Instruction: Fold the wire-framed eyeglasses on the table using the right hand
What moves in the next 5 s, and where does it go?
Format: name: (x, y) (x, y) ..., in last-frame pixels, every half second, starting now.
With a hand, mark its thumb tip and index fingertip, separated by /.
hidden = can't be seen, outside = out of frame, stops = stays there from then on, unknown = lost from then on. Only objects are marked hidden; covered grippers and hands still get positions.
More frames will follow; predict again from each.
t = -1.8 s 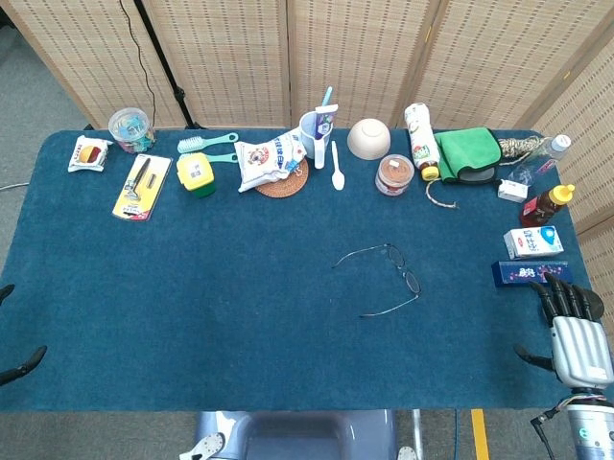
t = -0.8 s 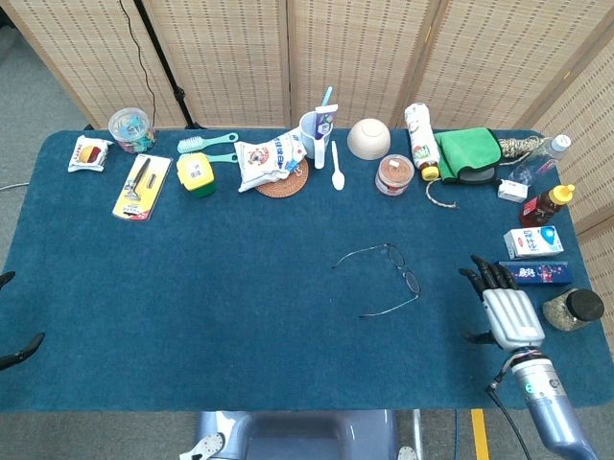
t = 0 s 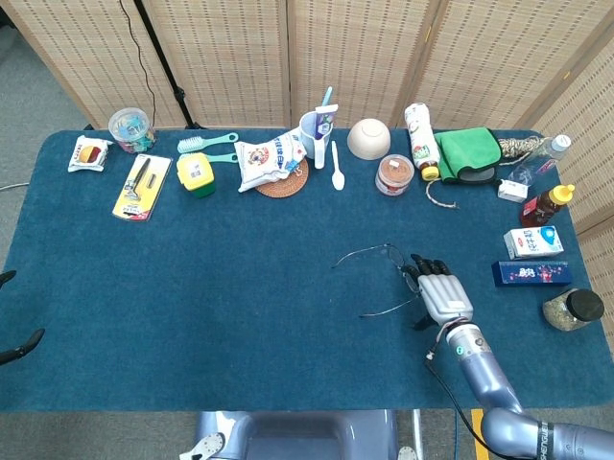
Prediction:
wire-framed eyeglasses: (383, 278) (383, 278) (383, 278) (383, 278) (381, 278) (373, 276) (368, 273) (373, 269) (378, 265) stops
left robot hand: (43, 330)/(15, 272) (45, 328)/(18, 271) (46, 327)/(19, 269) (42, 327)/(14, 271) (35, 329)/(5, 274) (27, 332)/(0, 275) (24, 334)/(0, 277) (24, 334)/(0, 278) stops
right robot hand: (414, 327)/(403, 268) (410, 318)/(403, 264) (417, 315)/(413, 261) (415, 315)/(410, 262) (407, 311)/(403, 261) (397, 306)/(395, 260) (393, 301)/(392, 261) (394, 296)/(394, 261) (399, 293)/(400, 257) stops

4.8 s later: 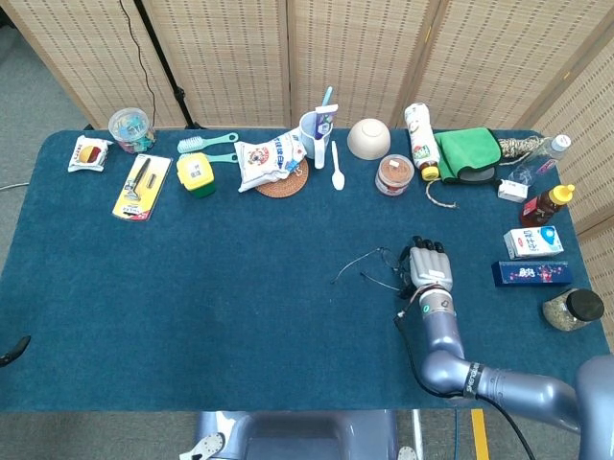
wire-framed eyeglasses: (380, 268) (379, 267) (379, 263) (380, 267) (383, 266) (392, 260) stops
right robot hand: (402, 296)/(402, 255) (400, 293)/(401, 254) (402, 287)/(403, 254) (403, 282)/(404, 253) (405, 283)/(404, 253) (409, 292)/(405, 252) (404, 284)/(398, 233) (389, 271)/(382, 212) (366, 262)/(356, 212) (366, 261)/(356, 219) (379, 269)/(369, 230)

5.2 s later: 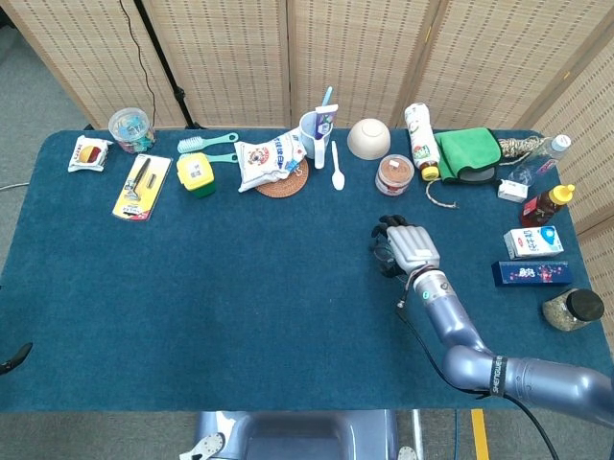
right robot hand: (383, 271)/(373, 234) (395, 285)/(387, 247) (409, 299)/(401, 262) (413, 310)/(407, 276) (416, 312)/(410, 277) (404, 300)/(402, 257) (371, 280)/(378, 230) (359, 274)/(368, 226) (366, 274)/(376, 229) (372, 274)/(385, 232) (372, 273)/(382, 235)

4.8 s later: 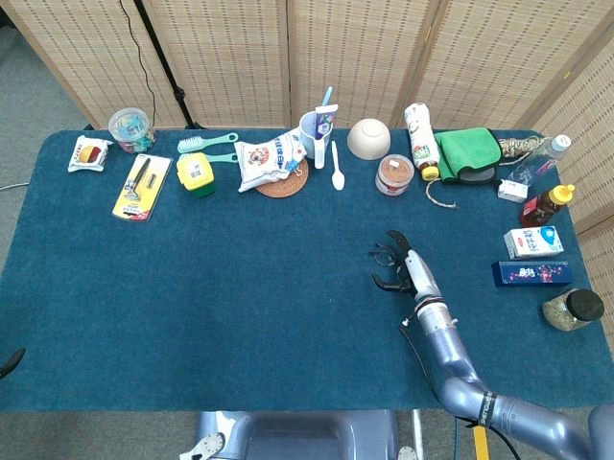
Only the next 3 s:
left robot hand: (24, 349)/(0, 290) (26, 350)/(0, 290) (29, 350)/(0, 290) (29, 350)/(0, 291) (29, 350)/(0, 291) (34, 351)/(3, 292) (39, 352)/(11, 293)
right robot hand: (373, 274)/(388, 233) (370, 272)/(374, 238) (372, 266)/(368, 254) (378, 260)/(374, 253) (381, 262)/(376, 253) (390, 264)/(382, 246) (410, 279)/(406, 246)

